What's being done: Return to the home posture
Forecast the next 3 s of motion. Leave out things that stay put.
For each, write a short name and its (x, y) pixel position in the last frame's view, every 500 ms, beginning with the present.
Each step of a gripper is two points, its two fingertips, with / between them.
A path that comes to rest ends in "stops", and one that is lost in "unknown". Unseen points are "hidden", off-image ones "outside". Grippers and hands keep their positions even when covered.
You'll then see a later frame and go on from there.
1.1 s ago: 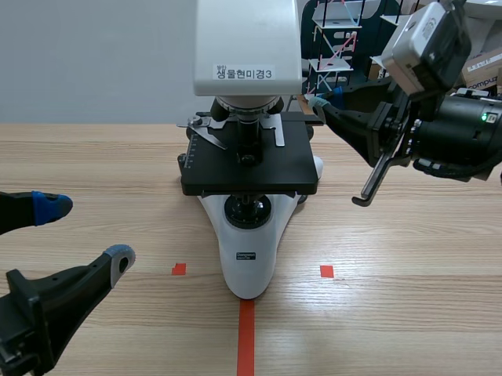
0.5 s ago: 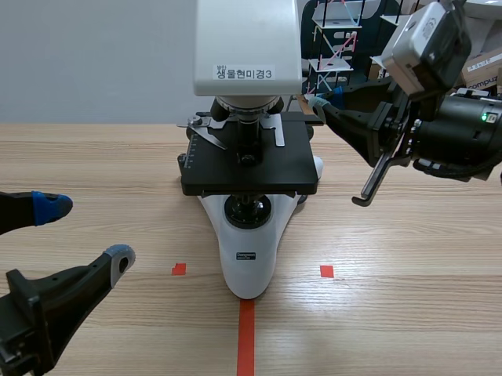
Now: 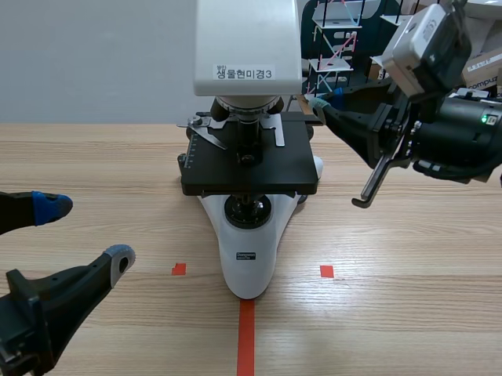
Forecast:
robot's right gripper: (316, 111)/(317, 111) (335, 115)/(347, 99) (337, 236)/(400, 163) (357, 248)/(427, 187) (357, 245)/(427, 184) stops

